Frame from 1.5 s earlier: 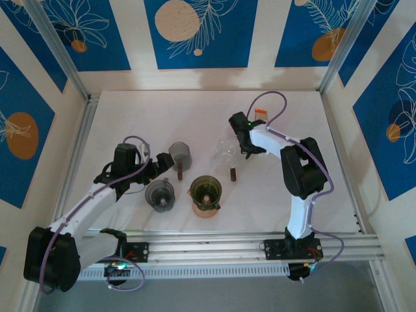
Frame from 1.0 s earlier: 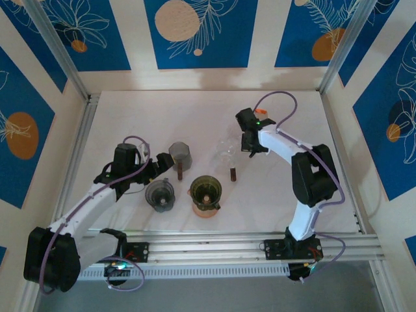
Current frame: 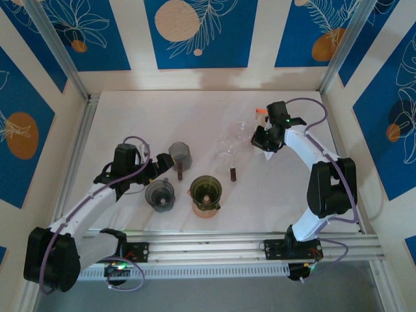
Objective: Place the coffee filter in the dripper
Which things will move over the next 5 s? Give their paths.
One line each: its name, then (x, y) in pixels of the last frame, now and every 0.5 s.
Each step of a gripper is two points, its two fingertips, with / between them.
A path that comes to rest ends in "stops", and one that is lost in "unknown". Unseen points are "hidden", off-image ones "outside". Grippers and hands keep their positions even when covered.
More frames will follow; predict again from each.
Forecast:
white paper coffee filter: (262, 144) (259, 139) (256, 134) (243, 149) (227, 169) (211, 189) (212, 187) (213, 190) (213, 193) (209, 191) (208, 188)
white paper coffee filter: (268, 148) (269, 158) (271, 168) stops
robot's left gripper: (160, 173)/(174, 162) (160, 173)/(174, 162) (161, 173)/(175, 163) (162, 172)/(176, 162) (161, 171)/(175, 160) (161, 168)/(175, 157) (163, 166)/(176, 156) (173, 164)/(182, 160) (177, 170)/(185, 167) (175, 176)/(186, 170) (172, 173)/(186, 166)
robot's right gripper: (254, 144)/(255, 145) (251, 135)/(251, 136) (248, 127)/(249, 127) (239, 129)/(240, 129) (222, 163)/(222, 163) (213, 189)/(213, 189) (209, 186)/(209, 186) (216, 190)/(216, 190) (207, 191)/(207, 190) (197, 190)/(202, 188) (209, 175)/(223, 171)

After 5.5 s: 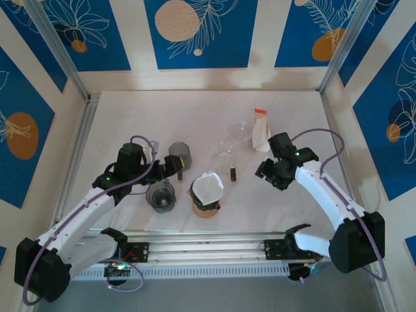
white paper coffee filter: (271, 170) (271, 170) (271, 171) (272, 175) (273, 162) (270, 148) (261, 139) (262, 138) stops
robot's right gripper: (260, 176)/(272, 183) (272, 174)/(280, 185) (273, 172)/(280, 184) (278, 182)/(279, 184) (278, 161)/(278, 161) (271, 142)/(271, 142) (269, 136)/(269, 136) (265, 134)/(265, 134) (261, 134)/(268, 134) (259, 127)/(272, 129) (219, 163)/(230, 161)

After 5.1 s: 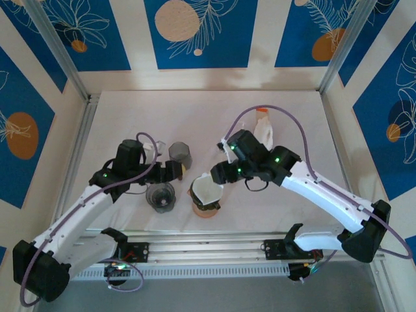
robot's left gripper: (174, 173)/(185, 171) (182, 186)/(194, 188) (182, 190)/(194, 191) (182, 189)/(194, 190) (182, 189)/(194, 190) (182, 189)/(195, 190) (182, 190)/(195, 190) (181, 190)/(194, 190) (181, 190)/(195, 190) (174, 178)/(189, 179) (161, 174)/(175, 169)
robot's right gripper: (215, 174)/(225, 170) (221, 185)/(223, 184) (218, 188)/(225, 184) (206, 187)/(219, 181) (208, 192)/(221, 186) (208, 194)/(220, 188) (207, 194)/(220, 188) (210, 191)/(223, 184) (224, 187)/(238, 181) (238, 195)/(252, 191) (230, 221)/(241, 217)

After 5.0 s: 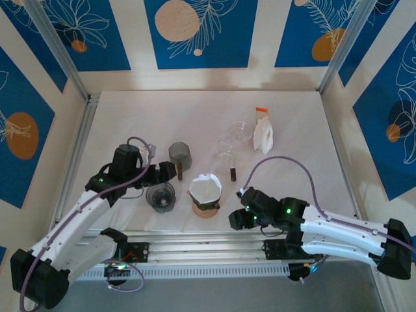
white paper coffee filter: (205, 189) (205, 189) (205, 189) (205, 189) (205, 189) (205, 189) (204, 188) (198, 183) (186, 166) (175, 144) (170, 135)
green dripper: (205, 193) (205, 193) (205, 193) (205, 193) (205, 193) (205, 193) (205, 193) (198, 189) (187, 173) (176, 151) (171, 142)
orange glass cup: (205, 204) (205, 204) (205, 204) (205, 204) (205, 204) (205, 204) (204, 204) (200, 199) (190, 184) (180, 164) (175, 154)
grey glass cup with wooden handle: (180, 158) (180, 158) (180, 158) (180, 158) (177, 159) (169, 160) (161, 162) (156, 164) (153, 166) (151, 167) (150, 167)
robot's left gripper: (162, 175)/(176, 170) (162, 168)/(173, 162) (165, 162)/(177, 156) (170, 165)/(185, 164) (173, 167)/(182, 167) (171, 166)/(174, 166) (156, 171)/(159, 170) (153, 174)/(155, 173) (150, 176)/(152, 175) (148, 177)/(150, 176) (146, 177)/(149, 176)
robot's right gripper: (232, 220)/(243, 216) (219, 221)/(226, 218) (218, 219)/(226, 216) (224, 220)/(231, 217) (226, 220)/(234, 217) (226, 222)/(234, 219) (213, 221)/(221, 218) (205, 213)/(213, 211) (194, 195)/(201, 195) (185, 173)/(191, 173) (180, 163)/(187, 164)

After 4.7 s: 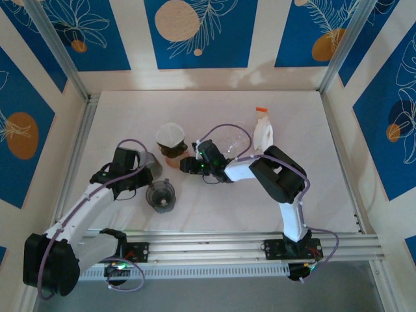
grey glass cup with wooden handle: (150, 167) (150, 167) (148, 168) (146, 166) (149, 161) (169, 165) (204, 184) (207, 190) (205, 194) stops
robot's left gripper: (147, 177)/(149, 176) (146, 177)/(149, 176) (146, 177)/(148, 176) (141, 173)/(144, 172) (143, 169)/(146, 168) (160, 174)/(163, 174) (195, 190)/(197, 191) (198, 197)/(200, 198) (187, 193)/(202, 199) (145, 168)/(170, 173) (130, 174)/(155, 176)
robot's right gripper: (181, 164)/(187, 165) (183, 167)/(191, 168) (192, 178)/(201, 177) (205, 178)/(215, 177) (215, 174)/(225, 174) (227, 171)/(237, 171) (241, 172)/(252, 173) (244, 175)/(255, 176) (231, 177)/(243, 176) (174, 180)/(185, 175) (169, 189)/(177, 185)

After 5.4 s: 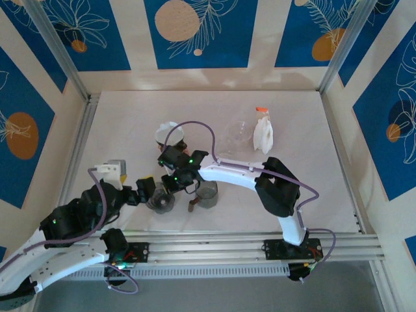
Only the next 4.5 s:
grey dripper: (160, 197) (168, 178) (201, 184) (205, 183) stops
robot's left gripper: (128, 174)/(152, 176) (125, 176)/(149, 176) (129, 178)/(153, 178) (129, 179)/(153, 178) (131, 178)/(155, 177) (139, 179)/(162, 179) stops
robot's right gripper: (169, 189)/(169, 189) (181, 170)/(181, 170) (213, 177)/(214, 177) (218, 176)/(219, 176) (215, 173)/(229, 173) (253, 141)/(265, 144) (259, 134)/(269, 137) (259, 130)/(268, 132) (258, 125)/(264, 126) (261, 125)/(262, 125)

